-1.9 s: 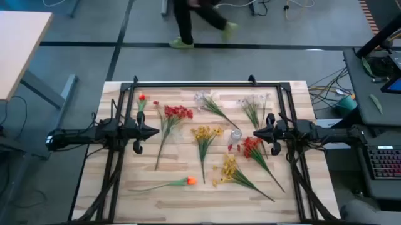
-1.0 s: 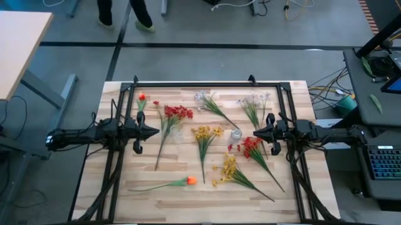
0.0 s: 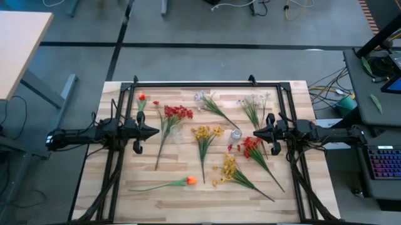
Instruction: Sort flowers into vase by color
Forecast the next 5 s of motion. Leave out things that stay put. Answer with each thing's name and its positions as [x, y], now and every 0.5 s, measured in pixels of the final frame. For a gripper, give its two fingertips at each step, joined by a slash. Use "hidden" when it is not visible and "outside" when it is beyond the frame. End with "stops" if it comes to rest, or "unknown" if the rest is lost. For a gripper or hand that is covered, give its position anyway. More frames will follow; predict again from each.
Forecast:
yellow flower bunch: [236, 175] [236, 175] [236, 175] [236, 175] [236, 175] [236, 175] [236, 175] [235, 176] [236, 177] [212, 148] [206, 122]
robot's left gripper: [160, 131]/[160, 131] [154, 124]/[154, 124] [144, 116]/[144, 116] [158, 118]/[158, 118] [163, 127]/[163, 127] [158, 130]/[158, 131] [163, 136]/[163, 141] [164, 142]/[164, 146] [165, 142]/[165, 147] [159, 140]/[158, 145] [157, 147]/[156, 151]
robot's right gripper: [252, 135]/[252, 134] [252, 135]/[252, 134] [253, 134]/[253, 134] [251, 139]/[251, 139] [269, 157]/[270, 156] [261, 169]/[264, 164] [244, 186]/[248, 177] [241, 185]/[243, 179] [242, 180]/[242, 179] [212, 153]/[212, 153] [193, 125]/[193, 125]

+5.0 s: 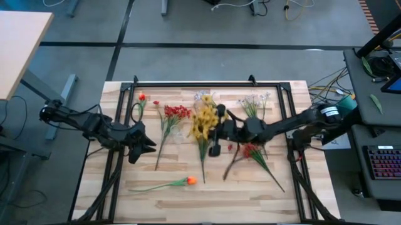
yellow flower bunch: [206, 122] [191, 118] [183, 115] [181, 120] [184, 124] [184, 124] [185, 124] [181, 124] [173, 125] [176, 126] [176, 127]
robot's left gripper: [157, 147]/[156, 151] [158, 164]/[158, 169] [162, 173]/[162, 179] [167, 175]/[168, 181] [169, 174]/[170, 186] [173, 178]/[174, 190] [170, 176]/[171, 188] [167, 175]/[169, 187] [166, 174]/[169, 186] [169, 176]/[171, 188] [169, 183]/[170, 189]
robot's right gripper: [193, 125]/[193, 125] [180, 119]/[180, 119] [177, 118]/[178, 117] [176, 124]/[178, 117] [181, 129]/[184, 116] [191, 129]/[195, 115] [199, 126]/[204, 114] [191, 126]/[197, 114] [182, 125]/[188, 112] [199, 129]/[204, 115] [206, 144]/[211, 129]

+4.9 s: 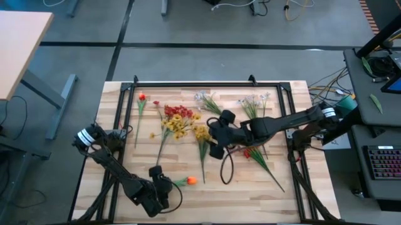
orange tulip: [175, 184] [184, 196] [195, 202] [212, 187] [223, 171] [237, 148] [252, 126] [260, 116] [260, 115] [250, 122] [244, 127]
robot's left gripper: [169, 181]/[171, 189] [173, 188]/[173, 188] [189, 202]/[188, 202] [208, 179]/[208, 179] [213, 172]/[213, 173] [212, 168]/[211, 177] [202, 165]/[202, 177] [199, 162]/[198, 175] stops
robot's right gripper: [205, 140]/[210, 126] [217, 157]/[221, 141] [219, 180]/[219, 163] [214, 193]/[211, 174] [210, 182]/[210, 175] [214, 167]/[214, 167] [243, 126]/[243, 126] [256, 111]/[256, 111] [254, 113]/[254, 113] [244, 119]/[244, 119] [239, 123]/[243, 118]

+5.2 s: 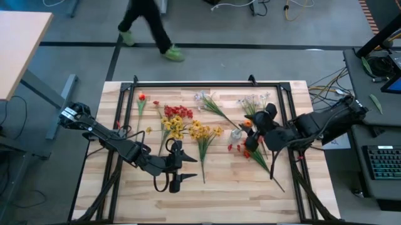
red flower bunch: [256, 154] [256, 154] [256, 154] [256, 154] [256, 154] [256, 155] [254, 156] [253, 160] [255, 165] [244, 172] [229, 178]
robot's left gripper: [198, 162]/[197, 174] [195, 164]/[195, 175] [187, 170]/[185, 183] [176, 166]/[175, 180] [169, 157]/[167, 170] [167, 151]/[166, 163] [170, 154]/[170, 166] [174, 157]/[174, 169] [174, 157]/[174, 169] [174, 157]/[174, 169] [180, 163]/[179, 175]
robot's right gripper: [239, 125]/[244, 117] [242, 128]/[249, 117] [252, 127]/[258, 117] [266, 143]/[274, 136] [259, 162]/[267, 155] [258, 165]/[267, 158] [259, 168]/[264, 164] [260, 168]/[261, 168] [264, 176]/[265, 176] [252, 182]/[252, 182] [229, 187]/[229, 186]

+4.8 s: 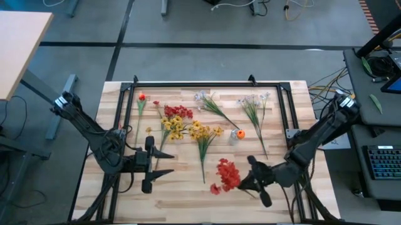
red flower bunch: [231, 178] [226, 179] [226, 179] [241, 151] [259, 113] [259, 105] [254, 106] [250, 111] [247, 116] stops
robot's left gripper: [175, 159]/[175, 170] [188, 168]/[188, 180] [202, 174]/[202, 186] [202, 173]/[203, 185] [202, 173]/[202, 185] [202, 173]/[202, 185] [202, 172]/[202, 184] [201, 170]/[202, 182] [197, 169]/[198, 181] [185, 164]/[187, 174] [157, 153]/[161, 160]
robot's right gripper: [237, 188]/[236, 188] [221, 185]/[221, 184] [219, 181]/[219, 180] [225, 155]/[225, 154] [247, 111]/[248, 110] [248, 109]/[249, 109] [244, 113]/[244, 113] [241, 116]/[244, 112] [239, 122]/[244, 115] [238, 131]/[242, 124] [246, 138]/[252, 132]

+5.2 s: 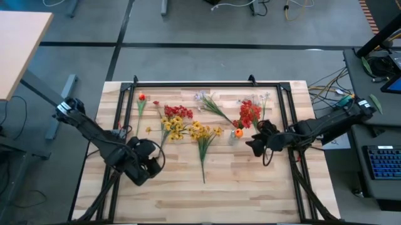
red flower bunch: [170, 123] [170, 123] [170, 123] [170, 123] [169, 119] [157, 83] [176, 74] [199, 137] [218, 178] [235, 191] [243, 191]
robot's left gripper: [153, 151]/[158, 157] [154, 144]/[160, 148] [158, 143]/[164, 147] [161, 145]/[162, 146] [156, 138]/[156, 139] [142, 110]/[142, 110] [150, 106]/[150, 106] [173, 155]/[173, 155] [191, 175]/[191, 175] [204, 189]/[204, 189] [210, 185]/[210, 185]
robot's right gripper: [246, 143]/[251, 137] [245, 146]/[250, 140] [244, 145]/[250, 139] [244, 145]/[250, 139] [244, 145]/[250, 139] [244, 145]/[249, 139] [246, 153]/[250, 146] [253, 197]/[246, 186] [223, 189]/[223, 172] [211, 198]/[208, 175] [208, 192]/[207, 185]

